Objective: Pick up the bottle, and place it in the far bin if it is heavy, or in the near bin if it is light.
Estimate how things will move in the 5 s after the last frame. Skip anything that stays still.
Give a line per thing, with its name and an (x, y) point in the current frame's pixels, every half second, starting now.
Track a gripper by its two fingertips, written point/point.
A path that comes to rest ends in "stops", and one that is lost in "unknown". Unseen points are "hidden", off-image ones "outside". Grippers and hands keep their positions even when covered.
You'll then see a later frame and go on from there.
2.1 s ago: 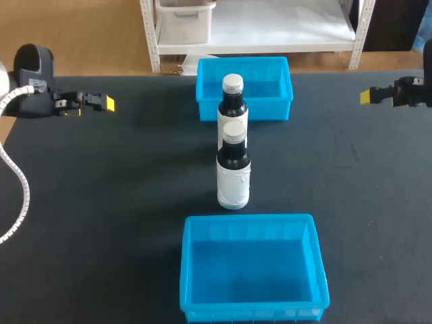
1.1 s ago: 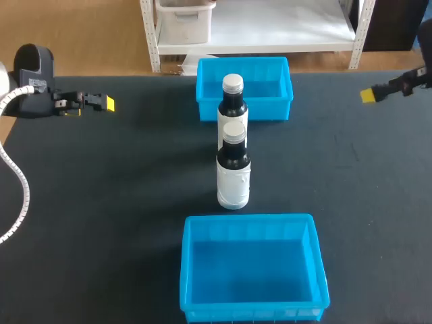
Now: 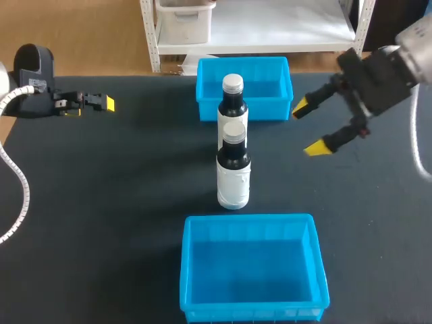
dark bottle with white label and cap: (234, 169) (234, 169) (234, 169) (234, 169) (234, 172) (234, 172) (242, 163) (281, 142) (316, 132) (306, 151) (252, 193)
robot's right gripper: (308, 150)/(296, 117) (266, 161)/(263, 129) (238, 165)/(237, 135) (227, 165)/(228, 139) (227, 161)/(228, 143) (226, 157)/(227, 143) (234, 147)/(235, 133) (274, 124)/(277, 111) (311, 113)/(311, 99) (310, 134)/(301, 116) (257, 175)/(243, 158)

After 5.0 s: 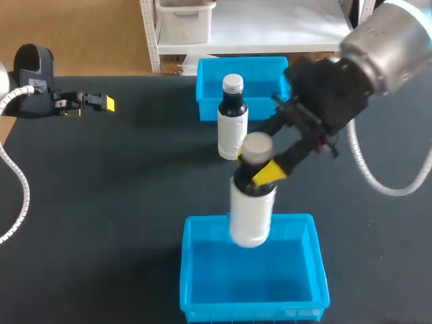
dark bottle with white label and cap: (252, 193) (229, 229) (222, 245) (221, 250) stops
robot's right gripper: (257, 175)/(243, 158) (227, 218)/(210, 200) (220, 238)/(204, 221) (220, 241)/(204, 225) (246, 243)/(214, 212) (336, 212)/(292, 192) (338, 133)/(314, 112) (296, 106)/(290, 87) (263, 115)/(260, 92) (250, 111)/(246, 88) (240, 111)/(236, 89)

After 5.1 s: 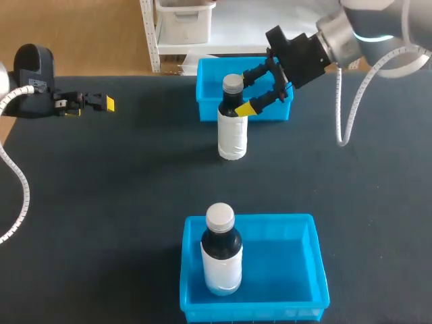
robot's right gripper: (238, 112)/(234, 90) (231, 117)/(227, 95) (229, 117)/(226, 95) (228, 111)/(226, 96) (227, 107)/(226, 97) (227, 107)/(226, 96) (227, 106)/(226, 96) (238, 109)/(238, 89) (247, 110)/(246, 89) (232, 115)/(230, 92) (231, 116)/(229, 94)

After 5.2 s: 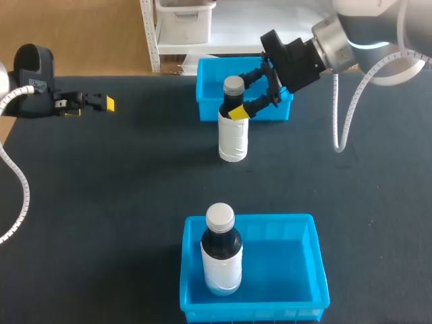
dark bottle with white label and cap: (234, 122) (234, 123) (234, 123) (234, 123) (240, 116) (258, 107) (295, 98) (335, 81) (318, 64) (285, 47) (249, 45)
robot's right gripper: (231, 116)/(228, 94) (229, 114)/(227, 96) (228, 109)/(227, 97) (228, 107)/(227, 96) (232, 99)/(231, 89) (250, 89)/(249, 79) (289, 78)/(288, 68) (333, 64)/(335, 54) (327, 33)/(330, 21) (283, 17)/(285, 6) (242, 26)/(243, 16)

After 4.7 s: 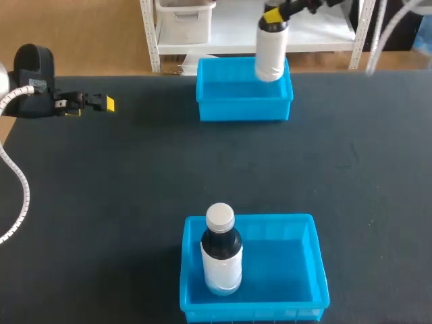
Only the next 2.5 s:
dark bottle with white label and cap: (272, 40) (240, 53) (224, 69) (222, 73) stops
robot's right gripper: (265, 18)/(267, 7) (229, 34)/(230, 23) (216, 53)/(217, 42) (213, 59)/(216, 48) (225, 67)/(231, 47) (279, 53)/(284, 40)

